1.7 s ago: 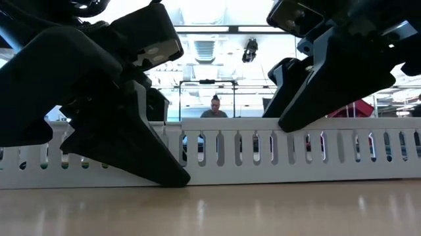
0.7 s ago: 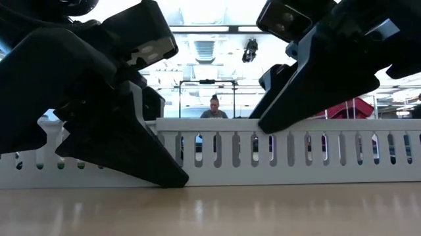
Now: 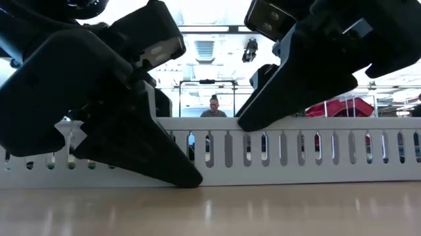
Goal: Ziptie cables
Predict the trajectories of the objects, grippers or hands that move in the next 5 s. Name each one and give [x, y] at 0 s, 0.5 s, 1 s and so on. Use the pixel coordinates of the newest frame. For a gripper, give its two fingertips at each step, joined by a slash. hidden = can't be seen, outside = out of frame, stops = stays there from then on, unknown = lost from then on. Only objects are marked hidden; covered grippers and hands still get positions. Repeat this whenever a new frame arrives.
gray slotted cable duct: [210, 153] [209, 153] [208, 153] [209, 153] [210, 153] [213, 146] [218, 139] [225, 153] [224, 153] [225, 153] [239, 150]
gray duct cover: [284, 124] [282, 125] [279, 126] [278, 126] [278, 125] [277, 114] [276, 106] [278, 126] [280, 125] [277, 125] [277, 122]
black and green cable bundle: [209, 163] [207, 162] [205, 161] [205, 161] [207, 161] [209, 154] [209, 148] [210, 161] [210, 162] [210, 162] [214, 160]
left gripper: [196, 181]/[193, 161] [151, 180]/[160, 162] [106, 180]/[127, 163] [93, 180]/[117, 163] [103, 181]/[122, 163] [142, 174]/[148, 157] [186, 155]/[178, 143] [186, 134]/[176, 127] [106, 181]/[126, 162] [107, 181]/[125, 162] [134, 180]/[143, 161]
right gripper: [243, 127]/[233, 122] [240, 128]/[230, 123] [238, 129]/[227, 124] [238, 129]/[227, 123] [239, 128]/[229, 123] [233, 118]/[225, 114] [226, 110]/[221, 108] [236, 128]/[227, 123] [242, 128]/[231, 123] [238, 127]/[228, 122] [236, 125]/[226, 120]

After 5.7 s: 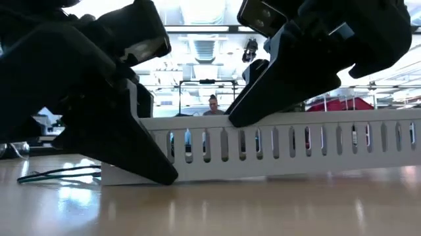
gray slotted cable duct: [259, 147] [264, 152] [264, 152] [263, 150] [264, 146] [268, 144] [274, 152] stops
black and green cable bundle: [219, 159] [223, 162] [224, 162] [224, 161] [226, 157] [229, 156] [233, 161] stops
left gripper: [172, 178]/[169, 160] [153, 178]/[158, 161] [132, 180]/[145, 162] [132, 180]/[145, 162] [137, 179]/[147, 161] [145, 179]/[151, 161] [154, 178]/[157, 161] stops
right gripper: [233, 123]/[223, 117] [235, 128]/[225, 123] [238, 128]/[227, 123] [233, 125]/[225, 121] [227, 120]/[221, 117] [220, 116]/[217, 112] [205, 112]/[206, 105] [193, 121]/[198, 110] [175, 139]/[188, 126] [166, 139]/[178, 130] [159, 140]/[172, 132]

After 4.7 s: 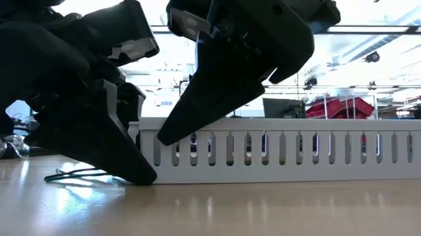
gray slotted cable duct: [273, 152] [272, 151] [271, 151] [271, 152] [255, 153] stops
gray duct cover: [280, 125] [278, 124] [273, 124] [272, 125] [258, 123] stops
black and green cable bundle: [232, 162] [231, 161] [230, 161] [230, 161] [218, 163] stops
left gripper: [152, 179]/[155, 162] [150, 179]/[154, 162] [149, 179]/[153, 162] [149, 179]/[153, 162] [86, 146]/[115, 143] [84, 15]/[99, 5] outside [84, 10]/[84, 0] [94, 17]/[71, 0] [89, 18]/[54, 3] [104, 37]/[91, 20]
right gripper: [162, 140]/[174, 132] [157, 140]/[171, 132] [146, 140]/[162, 131] [142, 140]/[159, 132] [186, 59]/[185, 83] [277, 0]/[270, 0] [319, 35]/[320, 16] [300, 9]/[317, 0] [309, 5]/[328, 0] [331, 31]/[345, 8] [324, 54]/[332, 40]

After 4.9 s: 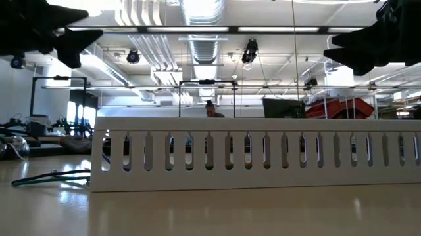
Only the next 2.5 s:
left gripper: [102, 32]/[88, 13] [114, 59]/[104, 45] [116, 67]/[106, 54] [117, 74]/[107, 63] [118, 79]/[108, 68] [118, 82]/[109, 71]

